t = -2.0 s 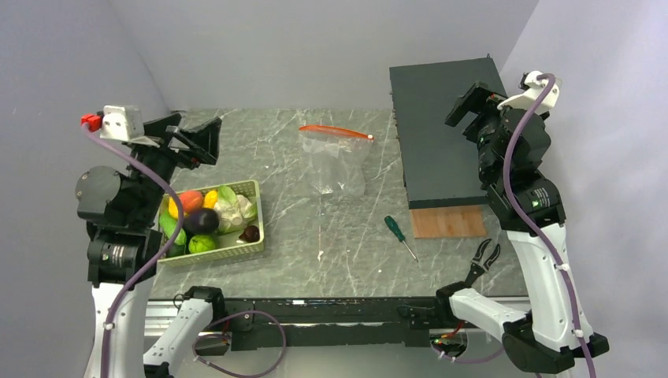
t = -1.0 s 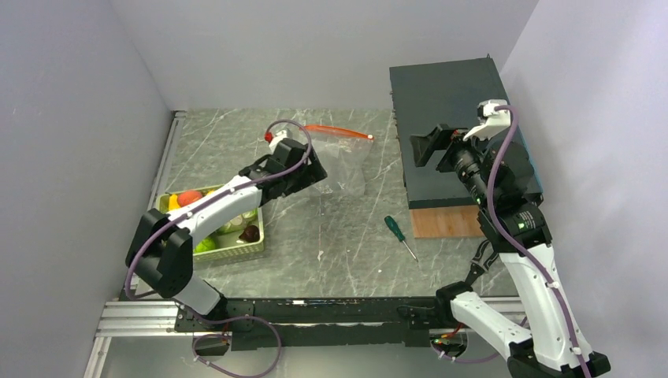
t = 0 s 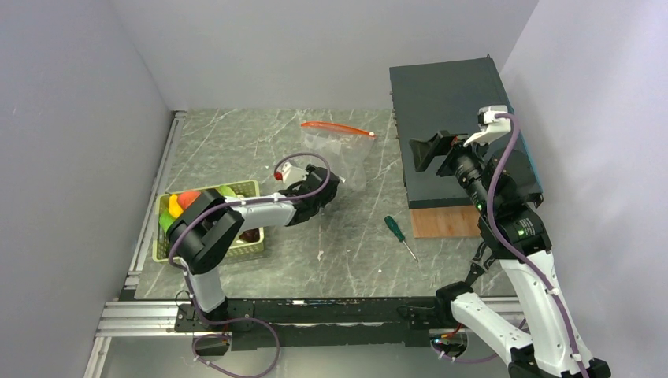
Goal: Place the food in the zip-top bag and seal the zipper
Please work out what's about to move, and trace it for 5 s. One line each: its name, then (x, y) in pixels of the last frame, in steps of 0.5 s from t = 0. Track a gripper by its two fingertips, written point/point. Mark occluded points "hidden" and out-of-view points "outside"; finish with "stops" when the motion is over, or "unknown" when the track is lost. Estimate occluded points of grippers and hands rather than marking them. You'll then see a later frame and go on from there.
clear zip-top bag with orange zipper: (336, 158) (322, 161) (313, 178) (346, 207) (333, 211) (333, 211) (332, 211) (328, 208) (312, 205) (292, 195) (280, 190)
robot's left gripper: (329, 190)/(336, 177) (326, 173)/(326, 173) (306, 173)/(306, 173) (325, 223)/(325, 223) (286, 214)/(310, 221) (328, 190)/(353, 197) (336, 180)/(364, 179) (329, 184)/(356, 186) (337, 190)/(337, 190) (327, 163)/(327, 163) (313, 164)/(313, 164)
robot's right gripper: (413, 139)/(447, 137) (411, 141)/(444, 138) (392, 145)/(422, 141) (384, 145)/(411, 141) (385, 145)/(413, 140) (389, 146)/(418, 141) (403, 146)/(436, 140) (404, 145)/(437, 140) (402, 145)/(435, 140) (396, 144)/(426, 144) (334, 154)/(359, 152)

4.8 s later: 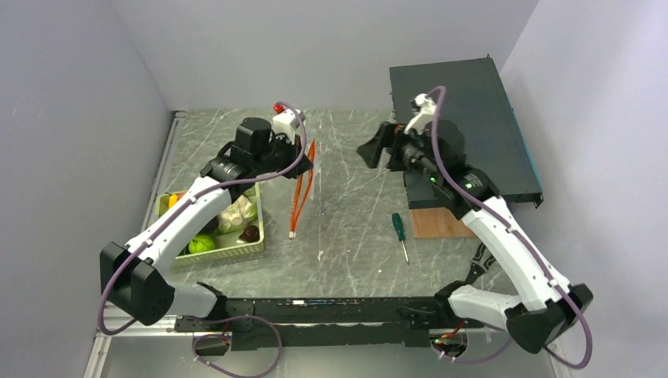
clear zip-top bag with orange zipper: (281, 191) (277, 189) (277, 187) (278, 187) (279, 187) (285, 184) (304, 173) stops
robot's left gripper: (313, 165)/(313, 165) (305, 161)/(305, 161) (303, 160)/(303, 160) (305, 161)/(305, 161) (307, 162)/(307, 162) (300, 159)/(314, 166) (292, 155)/(307, 163) (301, 162)/(302, 163) stops
robot's right gripper: (359, 149)/(386, 148) (301, 180)/(322, 176) (303, 183)/(310, 183) (300, 187)/(306, 187) (295, 192)/(303, 192) (303, 189)/(303, 189) (315, 178)/(316, 178) (317, 178)/(317, 178) (301, 184)/(304, 183) (302, 179)/(317, 175) (298, 172)/(317, 171)

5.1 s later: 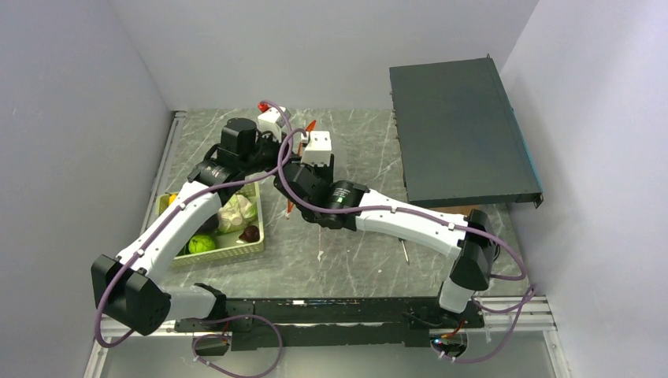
clear zip-top bag with orange zipper: (301, 172) (304, 171) (313, 171) (331, 170) (344, 171) (347, 177) (335, 197) (336, 202) stops
robot's left gripper: (301, 161)/(301, 161) (300, 161)/(300, 161) (302, 161)/(302, 161) (297, 161)/(312, 166) (274, 150)/(294, 159) (245, 146)/(274, 153) (214, 177)/(246, 174) (224, 223)/(253, 208) (239, 222)/(256, 194) (233, 217)/(246, 191) (231, 221)/(243, 197)
robot's right gripper: (301, 172)/(319, 171) (305, 171)/(314, 171) (323, 167)/(323, 167) (351, 161)/(351, 161) (361, 165)/(361, 165) (356, 170)/(356, 170) (329, 198)/(329, 197) stops

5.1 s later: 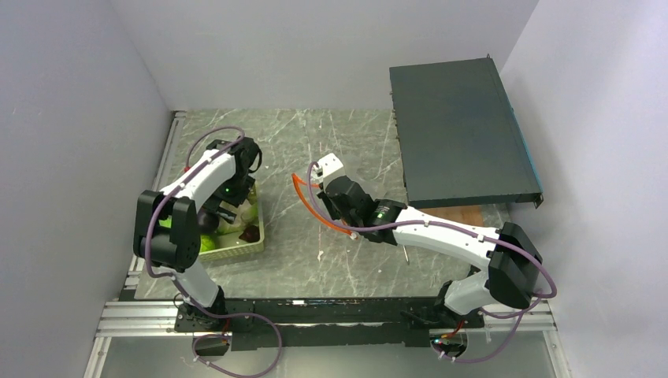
clear zip-top bag with orange zipper: (336, 205) (336, 205) (336, 205) (331, 205) (327, 205) (322, 201) (316, 200) (309, 202) (300, 199) stops
white cauliflower with green leaves: (234, 210) (236, 212) (235, 210) (252, 205) (269, 200) (287, 202) (295, 206) (294, 206) (288, 195) (286, 186) (295, 196)
robot's left gripper: (230, 222)/(243, 198) (230, 227)/(241, 209) (234, 218)/(241, 207) (239, 210)/(249, 196) (256, 204)/(268, 196) (287, 213)/(294, 214) (293, 212)/(301, 209) (292, 211)/(301, 208) (287, 200)/(297, 198) (285, 189)/(295, 188) (288, 201)/(307, 198)
robot's right gripper: (330, 196)/(330, 196) (330, 196)/(330, 196) (329, 197)/(329, 197) (325, 197)/(325, 197) (318, 198)/(318, 198) (315, 192)/(315, 192) (313, 193)/(313, 193) (301, 191)/(301, 191) (292, 194)/(292, 194) (292, 195)/(292, 195) (295, 184)/(295, 184)

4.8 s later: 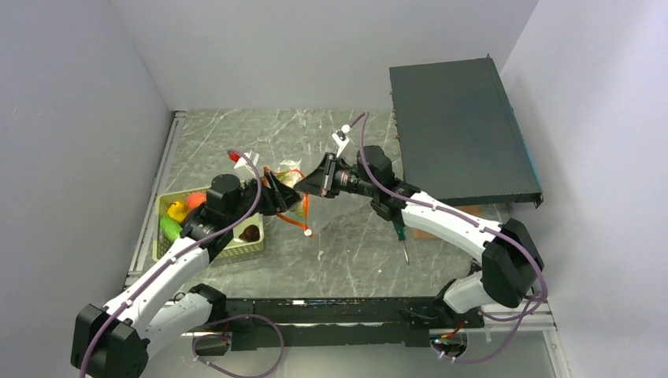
clear zip-top bag with orange zipper: (295, 196) (304, 204) (308, 201) (312, 199) (312, 202) (311, 205) stops
white cauliflower with green leaves: (289, 189) (308, 212) (311, 207) (316, 204) (317, 209) stops
robot's left gripper: (290, 196)/(303, 194) (286, 198)/(306, 195) (268, 197)/(292, 196) (222, 214)/(255, 209) (210, 226)/(242, 216) (161, 225)/(188, 202) (152, 244)/(171, 218) (164, 242)/(179, 220) (169, 240)/(180, 223) (166, 237)/(175, 225) (162, 221)/(170, 209)
robot's right gripper: (294, 187)/(294, 187) (299, 188)/(299, 188) (311, 184)/(311, 184) (321, 182)/(321, 182) (315, 186)/(315, 186) stops

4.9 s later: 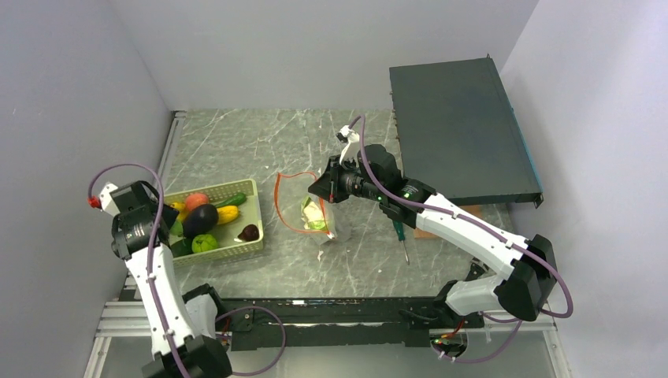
long light-green gourd: (173, 222) (224, 192) (273, 202) (291, 207) (294, 202) (299, 202) (308, 207) (315, 207) stops
robot's left gripper: (162, 226)/(170, 214) (218, 198)/(228, 191) (268, 206)/(274, 204) (288, 212)/(295, 206) (290, 206)/(295, 197) (298, 206)/(303, 198) (300, 210)/(309, 199) (294, 210)/(309, 199) (271, 205)/(290, 201) (229, 213)/(256, 207) (233, 225)/(252, 221)
robot's right gripper: (310, 188)/(310, 188) (310, 188)/(310, 188) (309, 187)/(309, 187) (302, 193)/(302, 193) (300, 196)/(300, 196) (299, 195)/(299, 195) (305, 193)/(305, 193) (317, 183)/(317, 183) (321, 182)/(321, 182) stops

